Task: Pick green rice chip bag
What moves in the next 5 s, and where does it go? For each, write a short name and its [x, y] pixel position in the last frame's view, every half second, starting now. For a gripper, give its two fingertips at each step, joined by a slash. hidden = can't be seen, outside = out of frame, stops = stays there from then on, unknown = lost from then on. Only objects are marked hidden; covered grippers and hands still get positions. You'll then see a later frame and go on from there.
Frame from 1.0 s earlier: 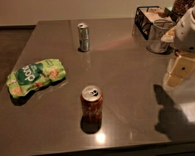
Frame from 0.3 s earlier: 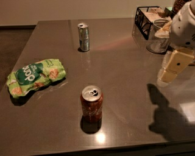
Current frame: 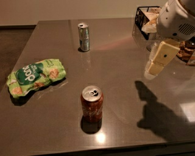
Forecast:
green rice chip bag: [36, 77] [36, 77] [36, 77] [36, 77] [36, 77] [36, 77] [36, 77] [39, 79] [46, 72] [49, 62] [55, 53]
robot gripper: [149, 77]/[143, 30] [121, 70]/[117, 26] [89, 71]/[86, 31] [69, 75]/[68, 38] [55, 80]/[55, 44] [49, 82]/[50, 50] [46, 84]/[47, 57] [49, 79]/[49, 67] [54, 70]/[55, 64] [60, 61]/[60, 55] [66, 53]/[67, 46]

